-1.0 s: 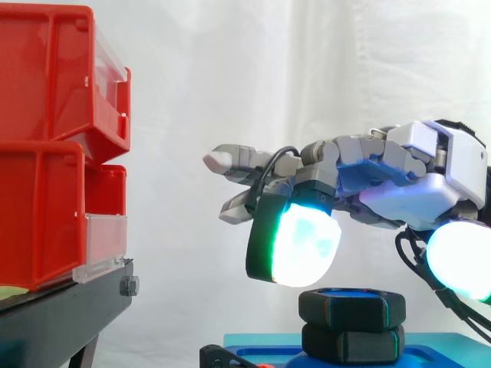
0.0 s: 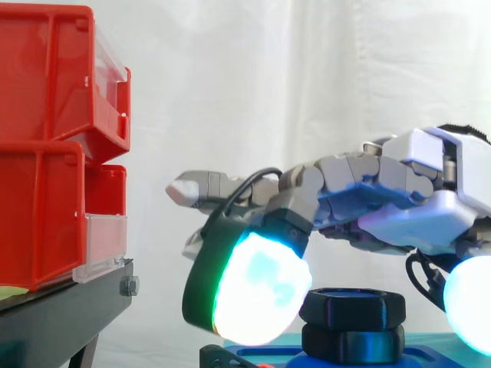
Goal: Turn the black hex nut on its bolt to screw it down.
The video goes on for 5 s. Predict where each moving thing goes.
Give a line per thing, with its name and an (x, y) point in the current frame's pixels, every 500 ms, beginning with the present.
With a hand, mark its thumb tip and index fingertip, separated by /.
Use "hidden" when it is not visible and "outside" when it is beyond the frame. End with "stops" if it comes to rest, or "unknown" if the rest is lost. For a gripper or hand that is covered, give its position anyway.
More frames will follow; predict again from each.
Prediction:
robot hand with glowing fingertips: (476, 314)/(252, 332) (440, 366)/(252, 338) (453, 305)/(263, 330) (463, 259)/(272, 327) (462, 279)/(274, 348) (462, 302)/(274, 366) (452, 280)/(278, 350) (447, 276)/(281, 346) (450, 282)/(280, 343) (437, 350)/(277, 337) (428, 350)/(278, 337)

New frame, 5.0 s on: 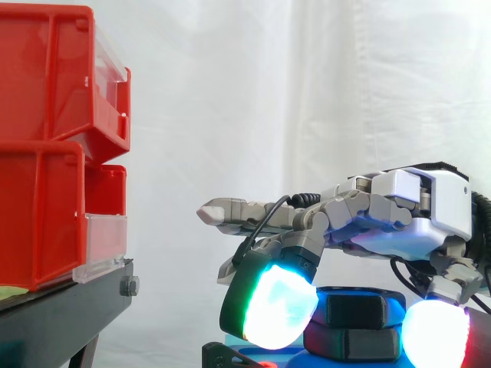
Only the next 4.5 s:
robot hand with glowing fingertips: (428, 350)/(278, 337) (431, 280)/(269, 289) (433, 210)/(260, 241) (459, 97)/(291, 144) outside outside outside outside outside outside

